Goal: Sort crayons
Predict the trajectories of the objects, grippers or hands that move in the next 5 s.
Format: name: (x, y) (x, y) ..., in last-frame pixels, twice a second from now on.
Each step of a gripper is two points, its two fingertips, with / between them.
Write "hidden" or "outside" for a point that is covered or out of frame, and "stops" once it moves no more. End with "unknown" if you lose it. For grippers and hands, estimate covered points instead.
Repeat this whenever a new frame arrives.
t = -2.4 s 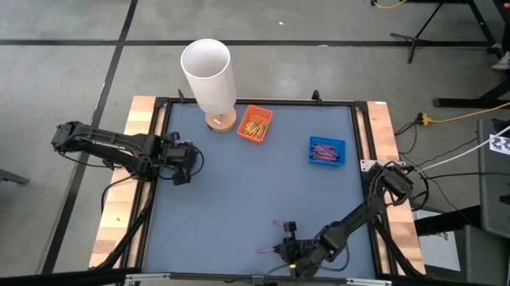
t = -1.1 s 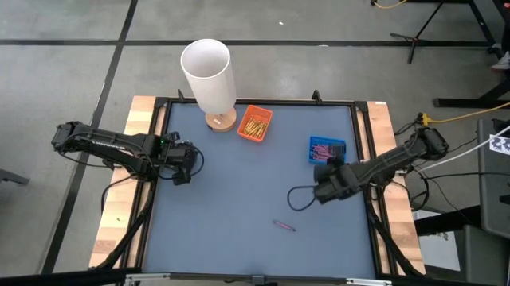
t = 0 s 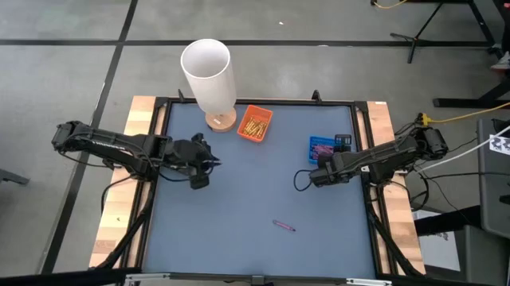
robot's left gripper: (219, 161)/(219, 164) (234, 161)/(233, 161) (222, 167)/(222, 167) (217, 163)/(217, 163) (216, 161)/(216, 161) (215, 159)/(215, 159) (212, 158)/(212, 158) (207, 157)/(207, 157) (205, 161)/(205, 161) stops
robot's right gripper: (341, 154)/(341, 148) (335, 154)/(336, 148) (336, 166)/(336, 160) (330, 170)/(331, 165) (305, 189)/(306, 183) (293, 218)/(293, 212) (288, 232)/(289, 226) (284, 230)/(285, 224) stops

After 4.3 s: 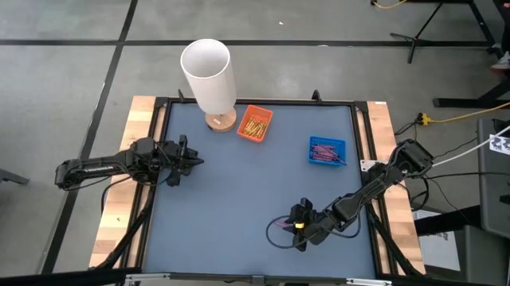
purple crayon: (284, 226) (284, 226) (284, 226) (284, 226) (284, 225) (284, 224) (290, 204) (315, 170) (322, 155) stops
robot's right gripper: (283, 228)/(285, 223) (281, 228)/(283, 223) (281, 229)/(282, 224) (280, 228)/(282, 223) (281, 226)/(282, 223) (281, 225)/(282, 223) (281, 207)/(282, 206) (311, 173)/(312, 172) (326, 156)/(326, 155) (326, 154)/(329, 148) (333, 152)/(333, 151)

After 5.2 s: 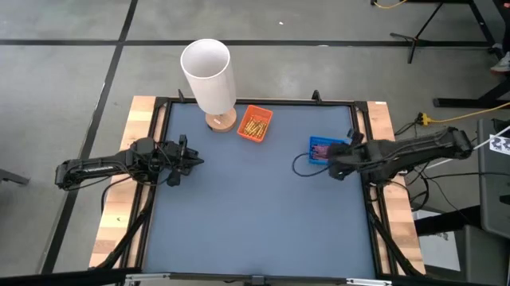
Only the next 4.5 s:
robot's right gripper: (335, 151)/(335, 150) (322, 153)/(322, 153) (319, 163)/(319, 162) stops

